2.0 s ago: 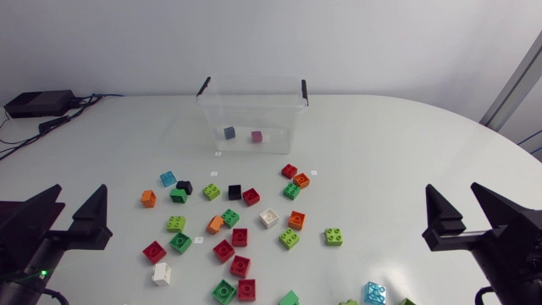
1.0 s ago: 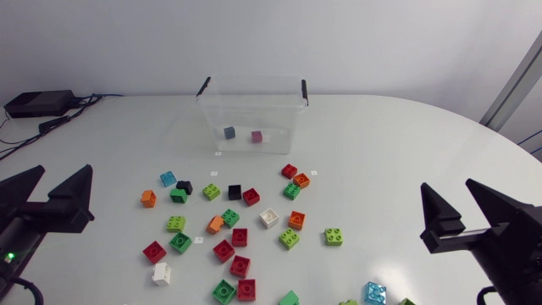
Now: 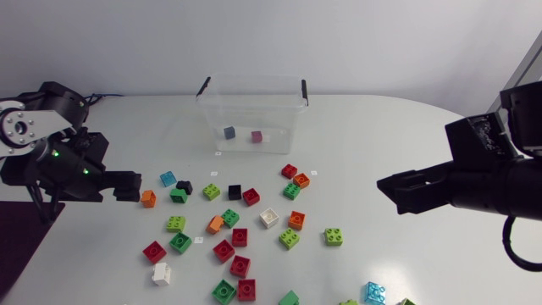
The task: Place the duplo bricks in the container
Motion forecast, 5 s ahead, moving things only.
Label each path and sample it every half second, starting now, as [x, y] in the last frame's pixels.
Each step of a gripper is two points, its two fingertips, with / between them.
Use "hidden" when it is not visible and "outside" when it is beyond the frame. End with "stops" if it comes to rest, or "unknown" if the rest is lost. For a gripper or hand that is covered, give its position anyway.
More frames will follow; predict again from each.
orange duplo brick: [148, 199] [148, 199] [148, 200] [147, 200] [139, 188] [137, 171] [147, 146] [172, 114] [202, 92] [224, 92] [234, 112]
lime green duplo brick: [334, 236] [334, 236] [334, 236] [334, 236] [334, 236] [334, 236] [334, 236] [336, 231] [332, 203] [321, 164] [305, 129]
robot's left gripper: [103, 203]/[142, 203] [129, 203]/[161, 202] [141, 204]/[157, 202] [144, 204]/[154, 202] [139, 195]/[147, 194] [135, 173]/[144, 173] [144, 151]/[153, 151] [168, 110]/[177, 110] [198, 91]/[206, 91] [214, 80]/[230, 80] [160, 65]/[195, 67]
robot's right gripper: [374, 190]/[414, 180] [358, 203]/[397, 196] [354, 210]/[390, 202] [342, 233]/[375, 218] [333, 253]/[359, 235] [324, 246]/[352, 236] [325, 241]/[344, 236] [326, 240]/[338, 237] [324, 196]/[336, 193] [315, 167]/[327, 164] [295, 120]/[307, 118]

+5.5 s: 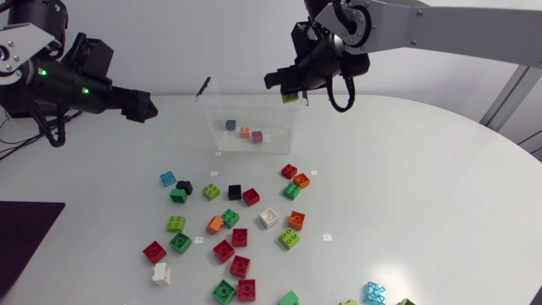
lime green duplo brick: [290, 95] [285, 86] hidden [252, 142] stops
translucent blue duplo brick: [168, 179] [168, 179] [168, 179] [168, 179] [169, 180] [170, 182] [164, 176] [166, 134] [184, 89] [205, 80] [222, 81]
robot's left gripper: [126, 108]/[161, 116] [129, 150]/[159, 160] [131, 167]/[160, 179] [147, 176]/[169, 191] [157, 168]/[170, 185] [164, 176]/[171, 186] [162, 185]/[164, 191] [163, 140]/[166, 147] [179, 84]/[184, 89] [199, 78]/[205, 82] [217, 80]/[224, 83]
robot's right gripper: [283, 95]/[294, 93] [277, 86]/[288, 83] [272, 78]/[286, 74] [272, 64]/[308, 53] [286, 123]/[322, 103] [286, 175]/[316, 151] [288, 183]/[315, 165] [297, 181]/[322, 168] [295, 181]/[318, 169] [295, 189]/[311, 180] [300, 181]/[309, 176]

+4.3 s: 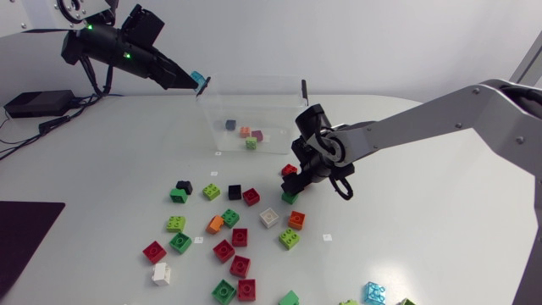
translucent blue duplo brick: [197, 81] [217, 77] [223, 93] [226, 115] [228, 132] stops
green duplo brick: [178, 196] [178, 196] [178, 196] [178, 196] [178, 196] [178, 196] [178, 196] [178, 196] [178, 196] [175, 188] [173, 159]
robot's left gripper: [192, 84]/[198, 89] [213, 80]/[220, 83] [220, 75]/[231, 80] [189, 81]/[215, 91] [153, 131]/[180, 142] [145, 164]/[172, 177] [158, 176]/[186, 191] [162, 198]/[190, 207] [172, 196]/[191, 200] [171, 196]/[182, 199] [164, 159]/[175, 163]
robot's right gripper: [293, 189]/[314, 177] [298, 187]/[307, 182] [301, 161]/[312, 155] [289, 103]/[301, 98] [272, 87]/[284, 83] [261, 79]/[271, 75] [259, 81]/[286, 72] [278, 87]/[313, 78] [291, 141]/[325, 129] [293, 154]/[324, 142] [287, 174]/[311, 160]

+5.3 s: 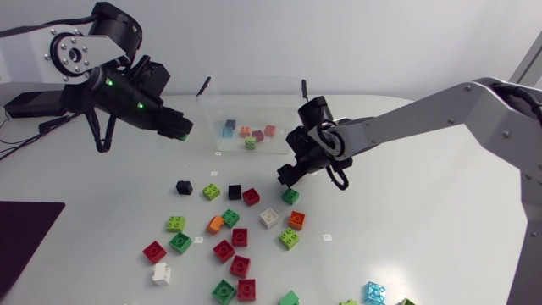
green duplo brick: [180, 133] [198, 97] [218, 86] [233, 88] [234, 117] [235, 131] stops
black duplo brick: [184, 187] [184, 187] [184, 187] [184, 187] [184, 187] [184, 187] [184, 187] [184, 187] [184, 187] [184, 188] [189, 173]
robot's left gripper: [173, 134]/[184, 138] [193, 98]/[203, 101] [218, 93]/[228, 96] [231, 74]/[241, 76] [191, 67]/[220, 77] [160, 139]/[188, 155] [156, 160]/[182, 177] [167, 182]/[193, 195] [174, 184]/[200, 193] [180, 188]/[194, 192] [178, 192]/[189, 195]
robot's right gripper: [283, 180]/[304, 166] [281, 178]/[291, 170] [287, 169]/[295, 163] [291, 145]/[301, 140] [277, 88]/[288, 84] [265, 79]/[276, 75] [257, 77]/[267, 74] [253, 81]/[281, 73] [274, 96]/[308, 86] [283, 143]/[316, 129] [285, 165]/[316, 150]

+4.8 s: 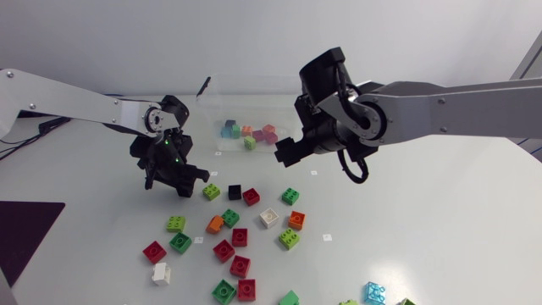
black duplo brick: [185, 190] [196, 148] [207, 106] [221, 89] [238, 88] [234, 107] [230, 127] [227, 138] stops
green duplo brick: [290, 197] [290, 197] [290, 197] [292, 191] [296, 183] hidden hidden hidden [270, 88] [262, 141] [261, 142]
robot's left gripper: [181, 191]/[191, 193] [174, 156]/[186, 158] [195, 98]/[207, 101] [220, 84]/[231, 87] [233, 82]/[249, 86] [207, 88]/[233, 99] [188, 129]/[211, 149] [185, 163]/[204, 185] [188, 177]/[205, 201] [201, 184]/[216, 207] [210, 190]/[219, 203]
robot's right gripper: [286, 156]/[318, 142] [282, 183]/[308, 165] [285, 205]/[306, 184] [286, 208]/[298, 195] [295, 194]/[303, 186] [292, 146]/[302, 138] [280, 96]/[291, 91] [269, 87]/[279, 84] [260, 84]/[278, 78] [259, 82]/[290, 71] [266, 141]/[297, 125]

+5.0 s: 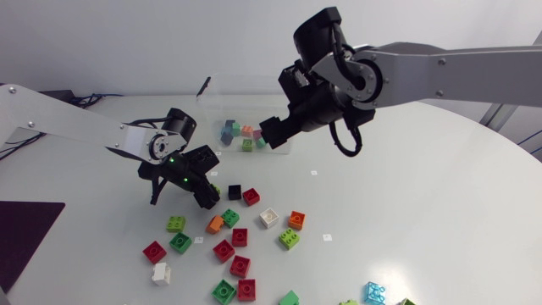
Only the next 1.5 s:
lime green duplo brick: [213, 192] [209, 163] [206, 134] [202, 104]
robot's left gripper: [210, 190]/[219, 203] [208, 190]/[213, 198] [198, 158]/[204, 166] [200, 106]/[208, 112]
robot's right gripper: [266, 141]/[297, 125] [252, 184]/[281, 166] [243, 200]/[269, 183] [243, 206]/[264, 192]

